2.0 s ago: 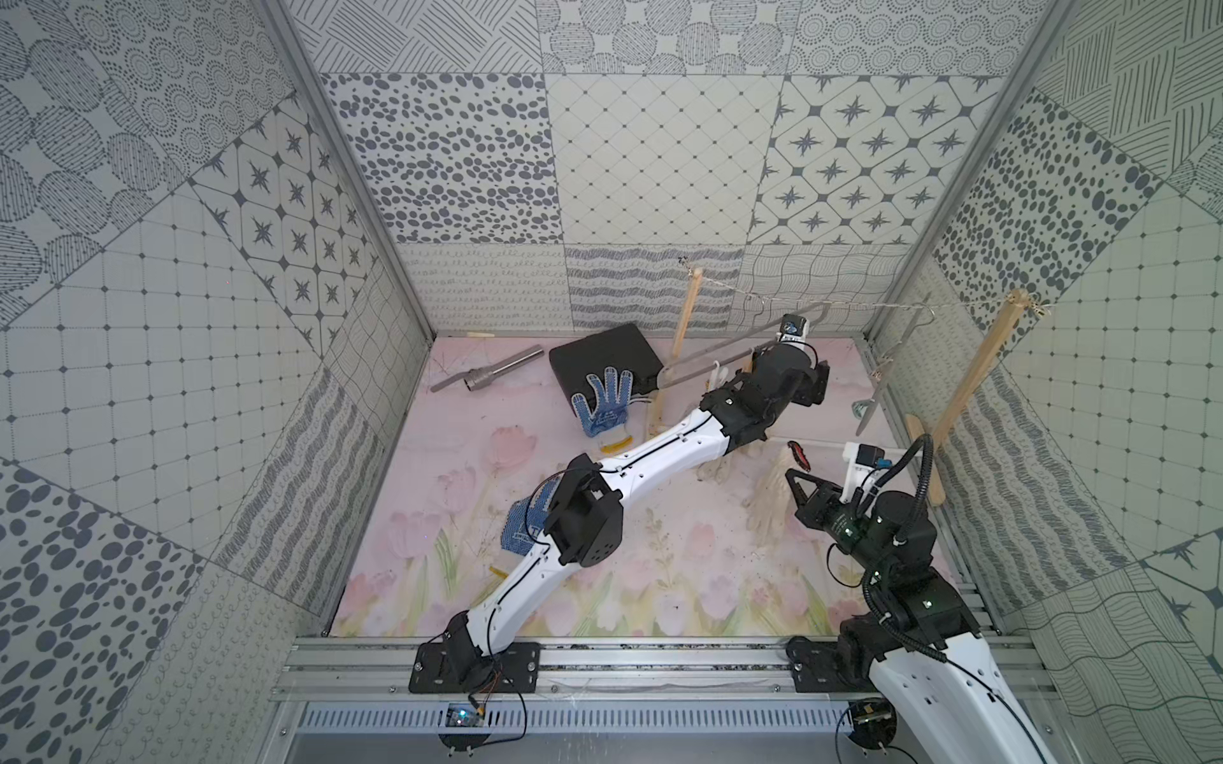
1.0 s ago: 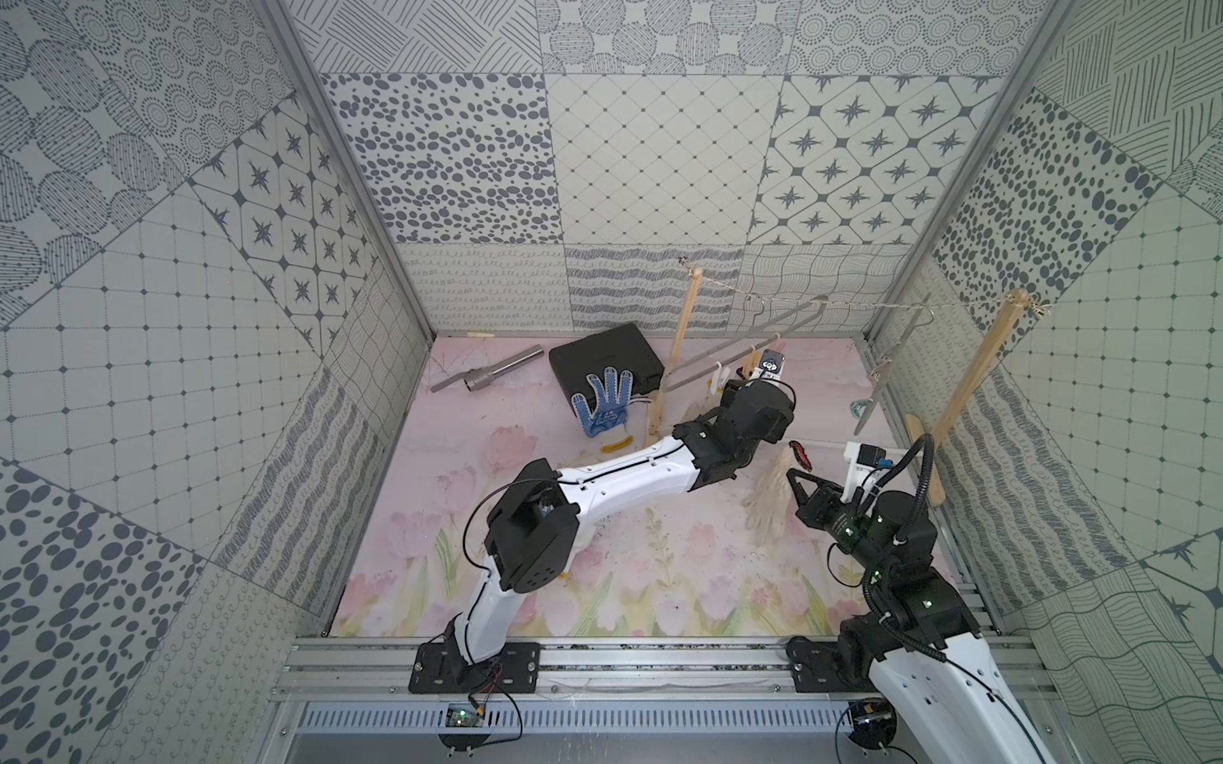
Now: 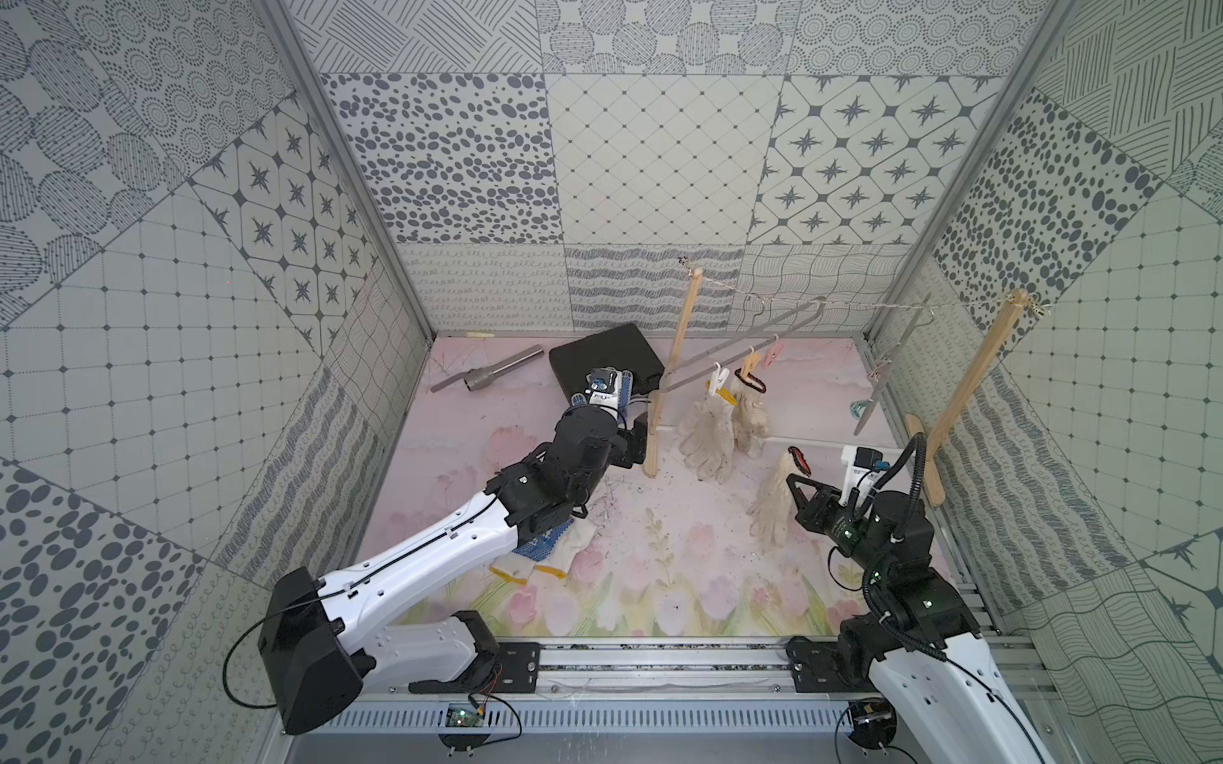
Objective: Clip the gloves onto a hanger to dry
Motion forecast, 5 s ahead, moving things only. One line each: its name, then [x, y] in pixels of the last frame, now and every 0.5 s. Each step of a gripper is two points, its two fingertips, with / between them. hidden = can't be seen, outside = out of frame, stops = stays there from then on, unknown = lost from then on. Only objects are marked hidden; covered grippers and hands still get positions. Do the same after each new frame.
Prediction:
cream glove with red cuff: [776, 499] [779, 495] [781, 493] [782, 496] [796, 488] [794, 486] [795, 480] [780, 474] [766, 468] [757, 472] [749, 478]
left gripper: [623, 420]/[642, 424] [634, 439]/[648, 449] [647, 455]/[658, 471] [663, 455]/[671, 472] [633, 440]/[642, 457] [612, 441]/[621, 458] [673, 447]/[668, 464] [725, 444]/[718, 460] [737, 449]/[733, 462] [740, 444]/[738, 453] [742, 435]/[742, 442]
right gripper: [785, 479]/[791, 474] [789, 475]/[794, 470] [791, 473]/[797, 469] [793, 476]/[798, 471] [804, 467]/[810, 463] [802, 466]/[808, 461] [803, 458]/[809, 455] [790, 450]/[795, 445] [777, 447]/[783, 443] [770, 452]/[775, 448] [764, 457]/[768, 453]

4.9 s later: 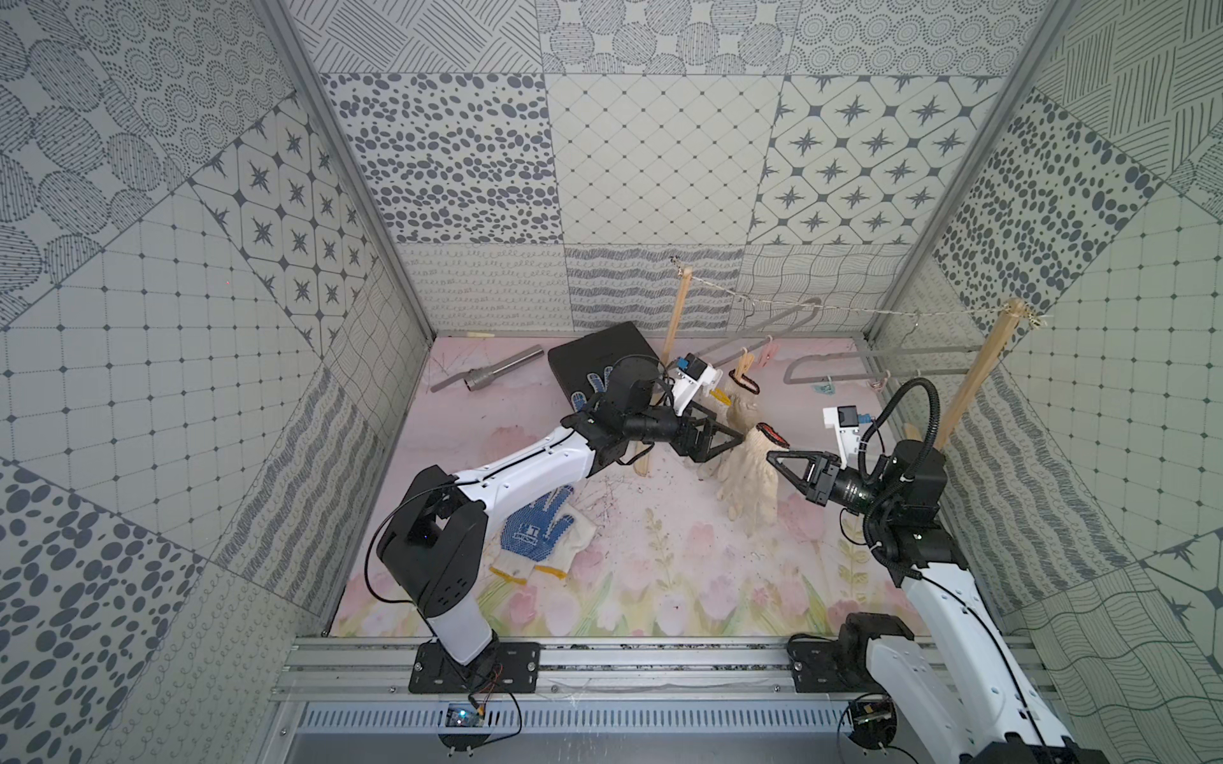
cream glove with red cuff: [751, 478] [740, 479] [738, 474] [735, 459] [731, 469] [725, 470] stops
gray hanger with teal clip: [885, 365] [883, 365] [883, 365] [884, 364] [884, 362] [884, 363] [883, 365] [898, 369] [912, 372] [927, 376] [925, 375]
right gripper: [766, 456]/[770, 453] [757, 460]/[761, 455] [755, 451]/[759, 443] [762, 405]/[769, 399] [773, 390]/[784, 378] [827, 385]/[841, 363] [881, 380]/[898, 348] [906, 382]/[924, 347] [931, 384]/[949, 346] [955, 386]/[975, 346] [908, 395]/[921, 364]

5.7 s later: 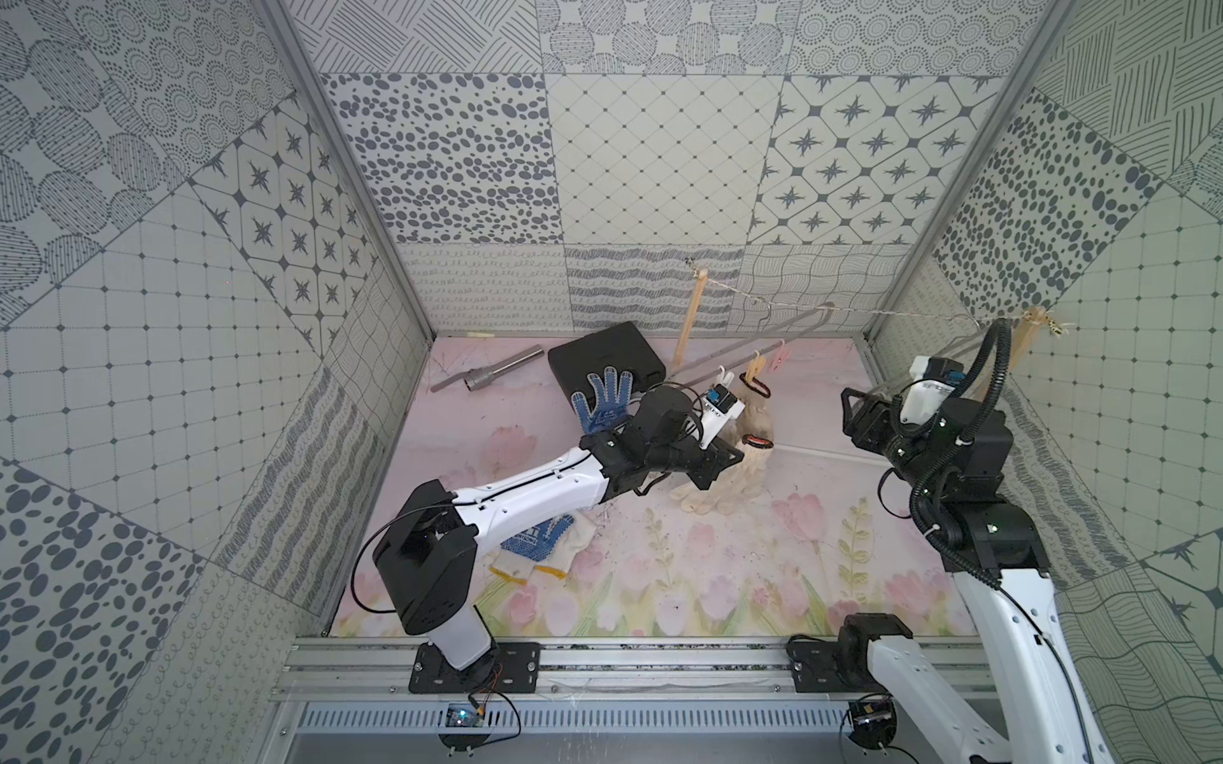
right gripper: [843, 409]/[847, 390] [761, 393]/[762, 384] [745, 379]/[750, 365] [780, 376]/[784, 358] [789, 370]/[793, 359] [783, 361]/[787, 353] [777, 365]/[781, 358] [772, 368]/[776, 362] [771, 358]/[776, 352] [770, 350]/[776, 344] [768, 344]/[774, 338]

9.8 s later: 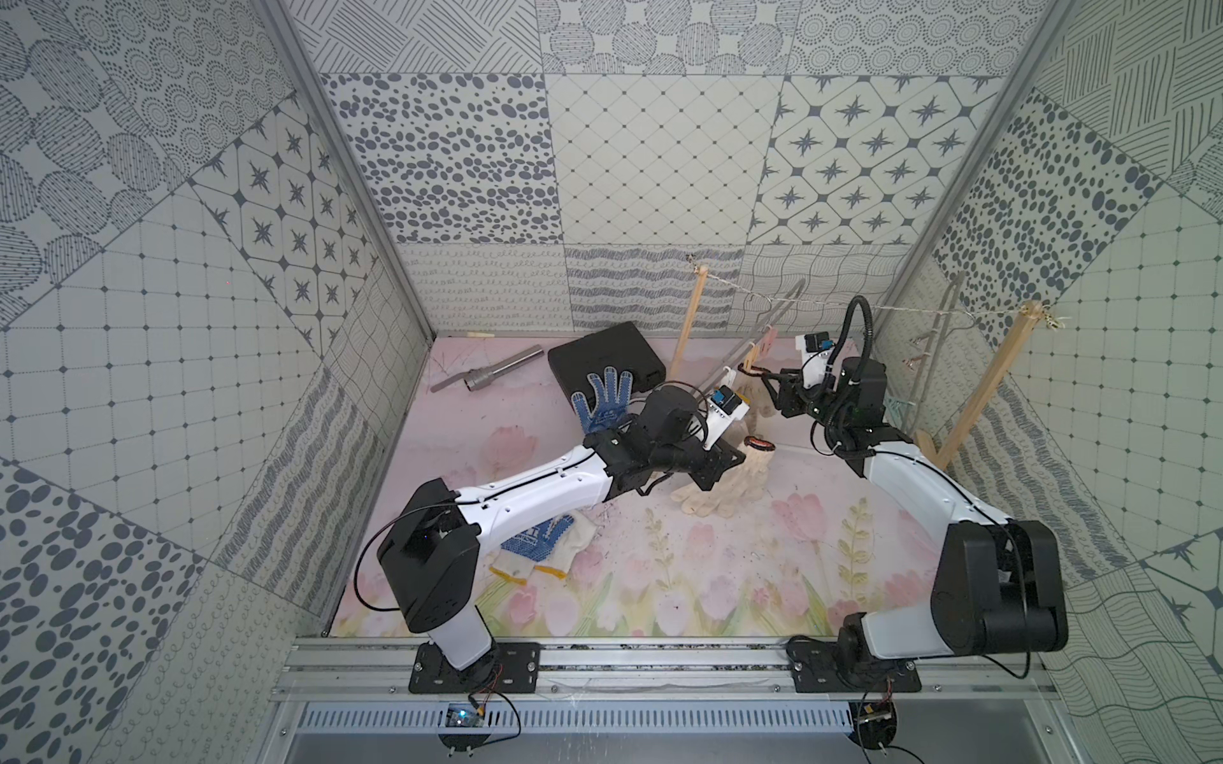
right gripper: [761, 378]/[778, 371] [759, 378]/[774, 371] [770, 384]/[782, 374] [793, 354]/[804, 347] [791, 344]/[802, 336] [767, 344]/[782, 332] [765, 345]/[779, 330] [753, 341]/[767, 326] stops

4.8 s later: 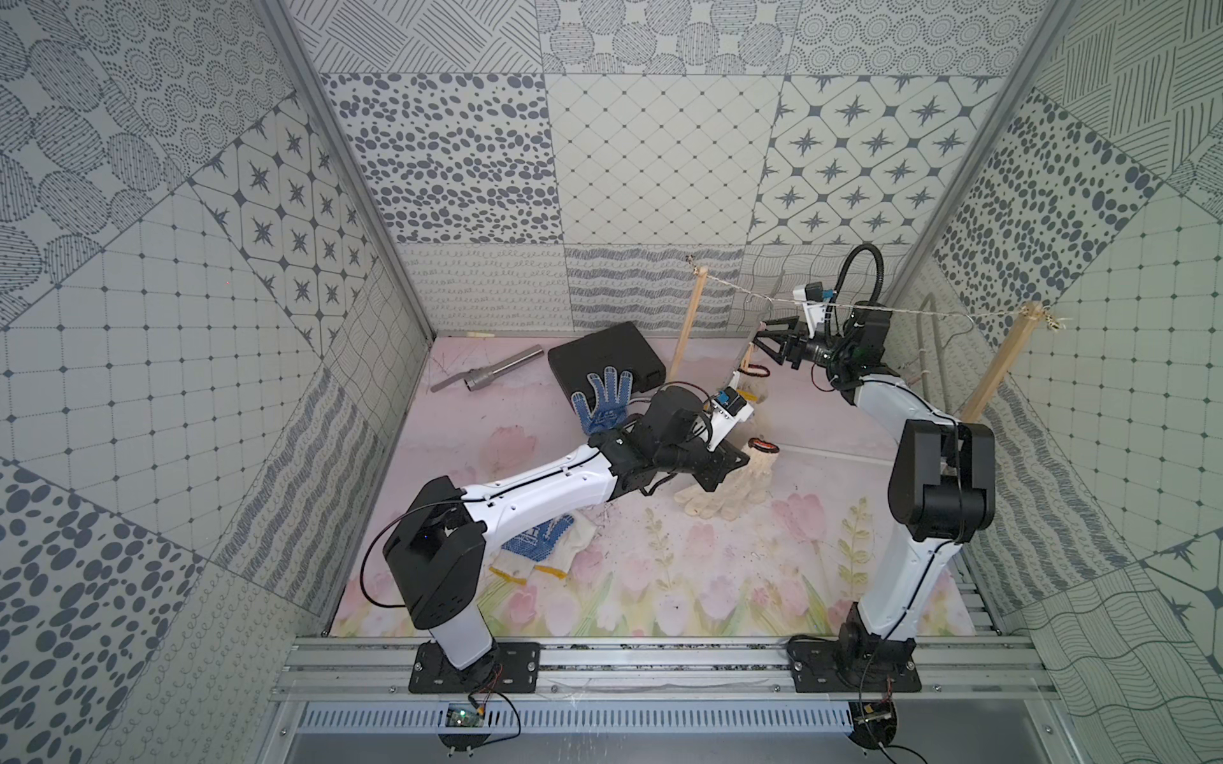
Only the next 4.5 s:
cream glove with red cuff: [728, 479] [733, 479] [748, 469] [766, 444] [760, 431] [750, 431] stops
dirty beige glove with yellow cuff: [734, 432] hidden hidden [719, 441] [713, 437] [706, 434] [700, 430] stops
left gripper: [749, 456]/[749, 462] [754, 456]/[754, 462] [768, 444]/[768, 449] [785, 414]/[785, 420] [782, 401]/[782, 406] [773, 399]/[773, 407] [758, 394]/[760, 401] stops
right gripper: [751, 338]/[764, 321] [751, 343]/[761, 335] [761, 344]/[769, 339] [777, 358]/[783, 353] stops

